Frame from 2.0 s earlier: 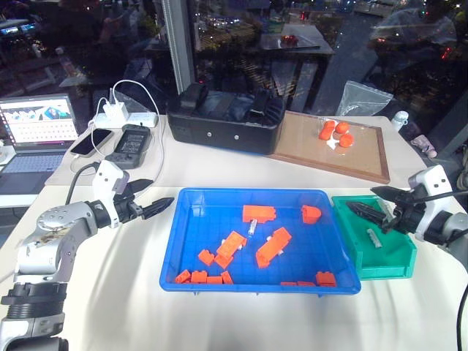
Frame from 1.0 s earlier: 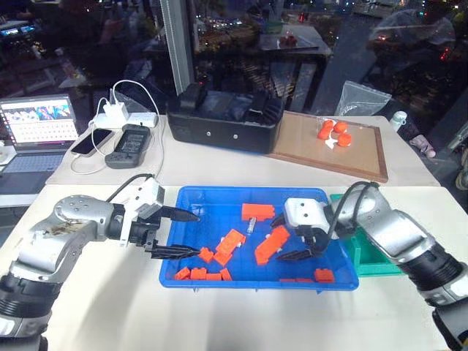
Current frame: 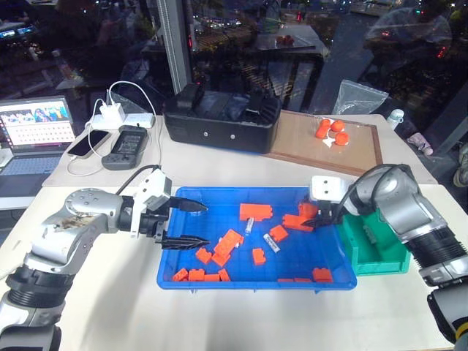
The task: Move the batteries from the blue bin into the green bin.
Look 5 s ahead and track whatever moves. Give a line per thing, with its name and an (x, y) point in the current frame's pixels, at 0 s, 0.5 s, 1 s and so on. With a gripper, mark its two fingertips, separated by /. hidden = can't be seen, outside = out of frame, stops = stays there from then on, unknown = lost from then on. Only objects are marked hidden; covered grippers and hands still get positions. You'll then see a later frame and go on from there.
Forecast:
silver battery: (273, 244) (273, 244) (273, 244) (312, 227) (350, 209) (375, 214) (359, 236) (358, 242) (358, 242) hidden hidden
left gripper: (208, 208)/(210, 242) (208, 209)/(209, 242) (206, 211)/(208, 244) (209, 210)/(211, 243) (212, 209)/(215, 242) (213, 211)/(218, 243) (202, 212)/(208, 244) (186, 217)/(195, 249) (180, 217)/(191, 248) (182, 202)/(194, 232) (186, 203)/(197, 232)
right gripper: (302, 208)/(301, 224) (285, 213)/(288, 239) (268, 219)/(276, 252) (308, 207)/(312, 236) (347, 194)/(348, 219) (364, 195)/(363, 220) (313, 177)/(315, 208) (268, 196)/(279, 227) (250, 208)/(258, 230) (248, 218)/(246, 223) (248, 210)/(249, 219)

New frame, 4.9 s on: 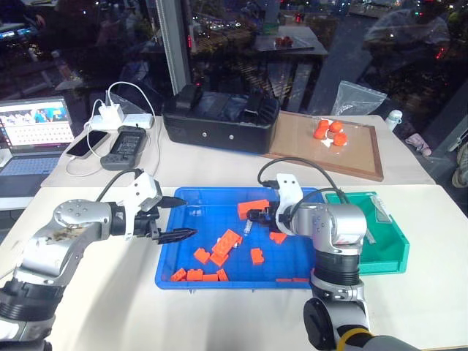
silver battery: hidden hidden (356, 242) (358, 242) (363, 243) (367, 243) hidden (367, 244) hidden hidden hidden
silver battery: (248, 227) (253, 223) (262, 215) (283, 215) (327, 231) (371, 248) hidden (372, 249) hidden hidden hidden
flat orange brick: (229, 243) (229, 243) (229, 243) (229, 243) (229, 243) (229, 243) (229, 243) (228, 245) (248, 231) hidden hidden
large orange brick: (254, 209) (252, 210) (259, 209) (264, 208) (266, 208) (267, 208) hidden (268, 208) stops
square orange brick: (279, 235) (277, 236) (278, 238) (280, 240) (280, 240) (280, 240) (284, 240) (284, 240) (284, 240) (286, 242) (288, 244)
left gripper: (186, 203)/(197, 231) (184, 205)/(196, 234) (190, 202)/(201, 233) (199, 199)/(208, 231) (199, 200)/(207, 232) (200, 202)/(206, 233) (193, 213)/(199, 245) (187, 215)/(196, 247) (189, 212)/(198, 245) stops
right gripper: (249, 212)/(249, 218) (245, 203)/(252, 222) (258, 196)/(263, 220) (274, 203)/(269, 215) (279, 196)/(271, 216) (284, 189)/(272, 216) (238, 219)/(242, 251) (224, 234)/(230, 256) (243, 223)/(247, 241) (243, 226)/(245, 242) (236, 234)/(237, 247)

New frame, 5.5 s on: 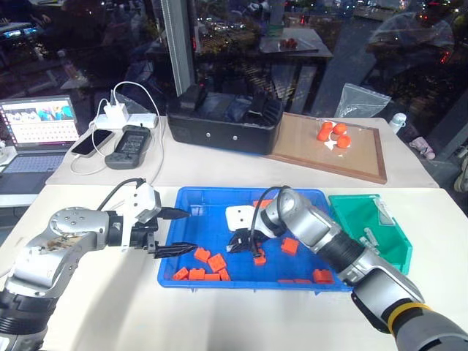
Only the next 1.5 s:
silver battery: (235, 247) (331, 217) (370, 235) (371, 237)
left gripper: (191, 214)/(197, 246) (209, 196)/(216, 229) (222, 183)/(229, 214) (204, 157)/(220, 183)
right gripper: (229, 242)/(229, 252) (326, 213)/(325, 221) (363, 227)/(362, 234) (403, 140)/(374, 163)

